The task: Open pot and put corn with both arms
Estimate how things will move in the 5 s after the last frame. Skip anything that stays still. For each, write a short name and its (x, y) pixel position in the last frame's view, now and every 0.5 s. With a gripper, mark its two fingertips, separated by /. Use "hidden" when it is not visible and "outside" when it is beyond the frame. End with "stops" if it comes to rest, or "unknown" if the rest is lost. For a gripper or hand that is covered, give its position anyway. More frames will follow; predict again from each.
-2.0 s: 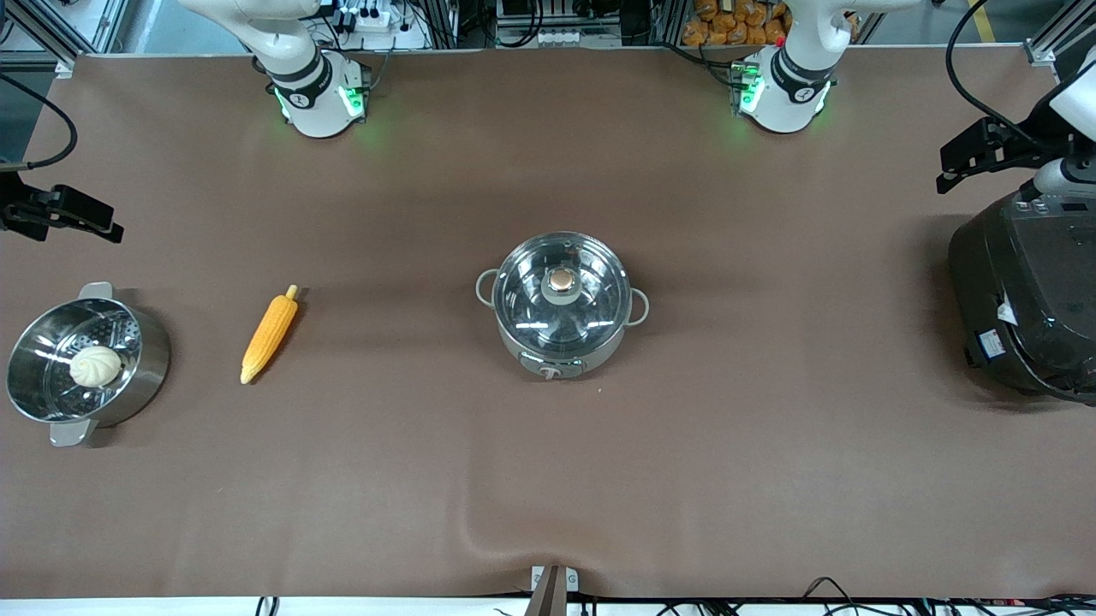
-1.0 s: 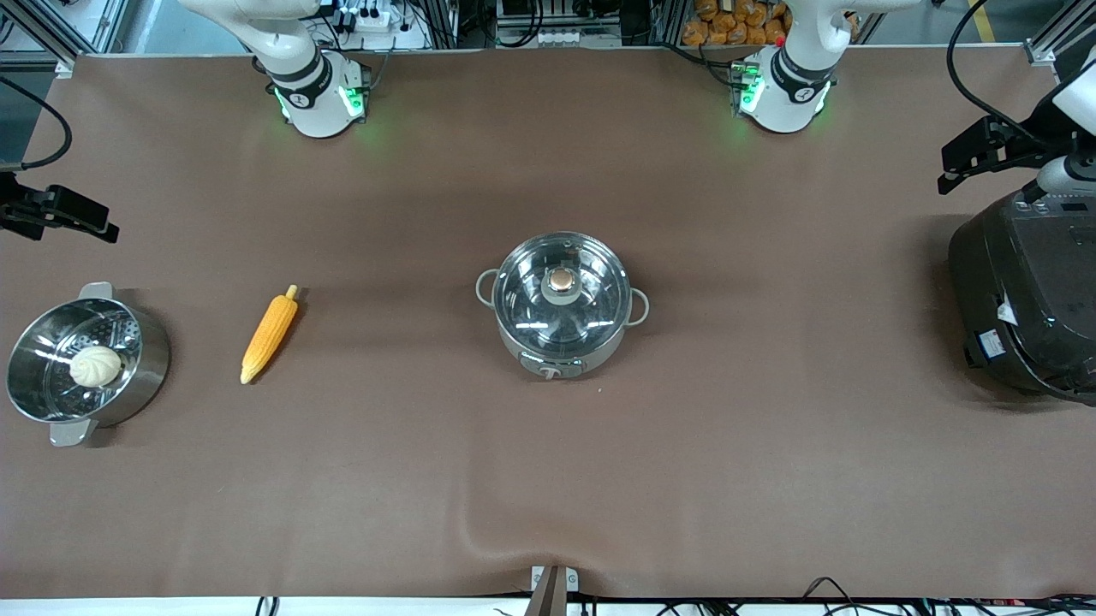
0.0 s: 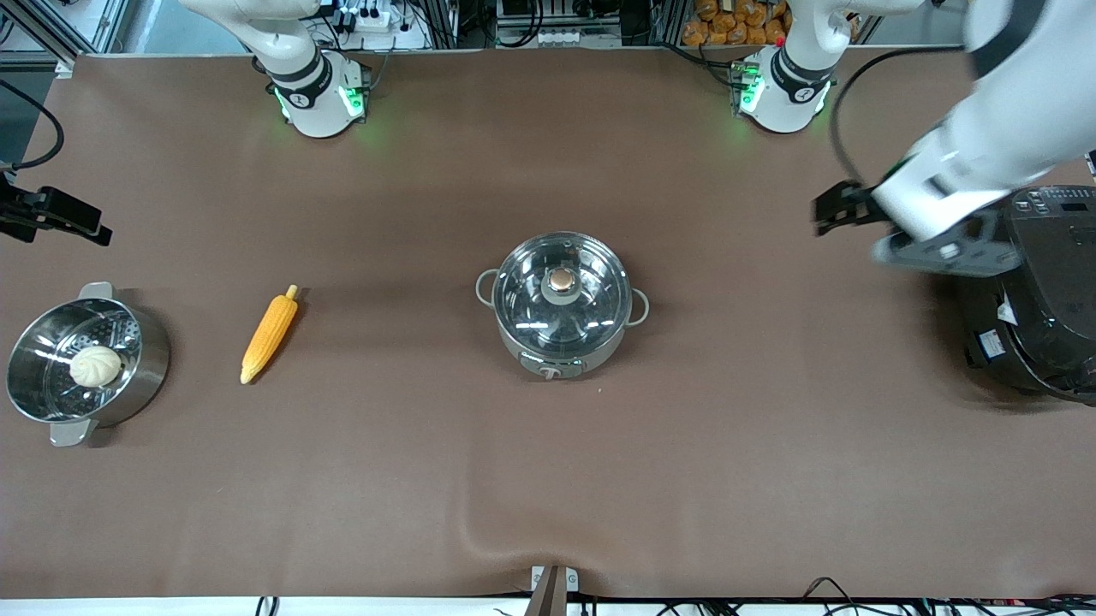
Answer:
yellow corn cob: (269, 334) (269, 334) (269, 334) (269, 334) (269, 334) (269, 334) (269, 334) (270, 334) (271, 333) (303, 330) (405, 311)
glass pot lid with knob: (562, 293) (562, 293) (562, 293) (562, 293) (562, 293) (562, 293) (562, 293) (563, 298) (605, 324) (707, 360) (805, 380)
robot's left gripper: (821, 230)/(889, 237) (685, 273)/(748, 275) (572, 273)/(629, 274) (536, 274)/(589, 274) (538, 278)/(589, 279) (539, 280)/(589, 281) (545, 284)/(572, 283) (544, 285)/(572, 283) (576, 299)/(606, 295) (693, 352)/(722, 341) (813, 378)/(842, 367)
robot's right gripper: (37, 236)/(106, 239) (38, 236)/(107, 239) (39, 237)/(108, 239) (47, 242)/(115, 244) (124, 292)/(180, 296) (205, 309)/(249, 318) (251, 319)/(288, 331) (262, 322)/(288, 331) (272, 323)/(290, 328) (266, 316)/(284, 318) (398, 294)/(420, 292)

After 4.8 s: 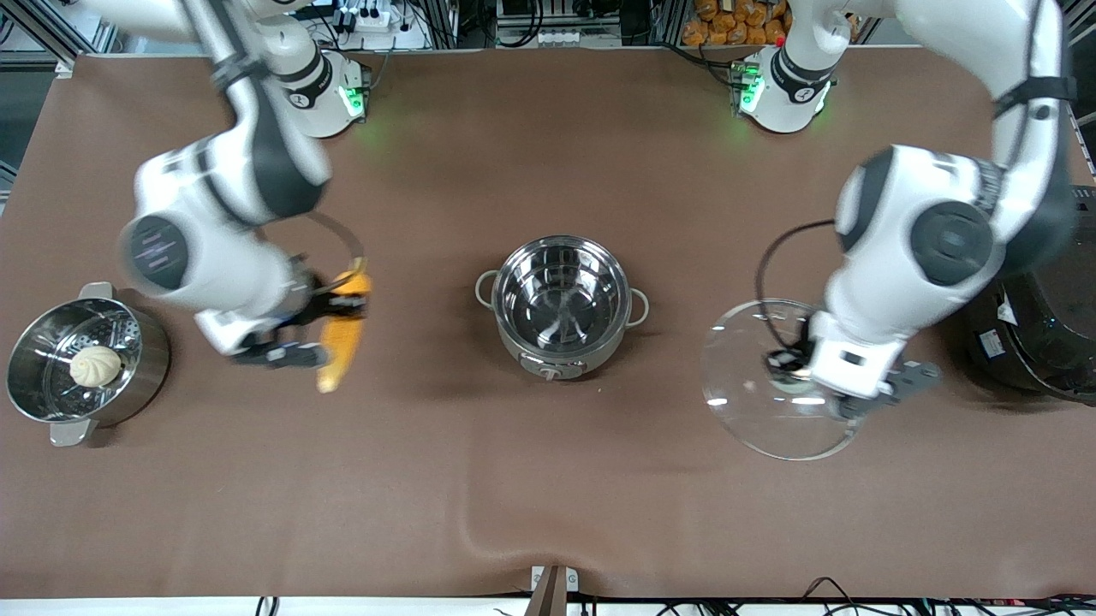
yellow corn cob: (342, 327) (495, 289) (556, 288) (553, 300) stops
glass pot lid with knob: (784, 380) (830, 382) (814, 398) (804, 402) (796, 404) stops
robot's left gripper: (771, 373)/(800, 361) (825, 378)/(853, 369) (809, 398)/(834, 390) (801, 403)/(826, 394) (789, 403)/(813, 395) (779, 406)/(825, 392) (821, 406)/(872, 389) (876, 307)/(940, 292) (919, 209)/(997, 211) (923, 193)/(1001, 200) (929, 190)/(1008, 197)
robot's right gripper: (332, 313)/(353, 314) (490, 267)/(512, 262) (545, 272)/(565, 270) (539, 288)/(563, 286) (527, 291)/(569, 288) (376, 339)/(432, 346) (245, 334)/(302, 345) (117, 278)/(185, 282) (51, 241)/(126, 241) (29, 239)/(104, 240) (26, 248)/(101, 247)

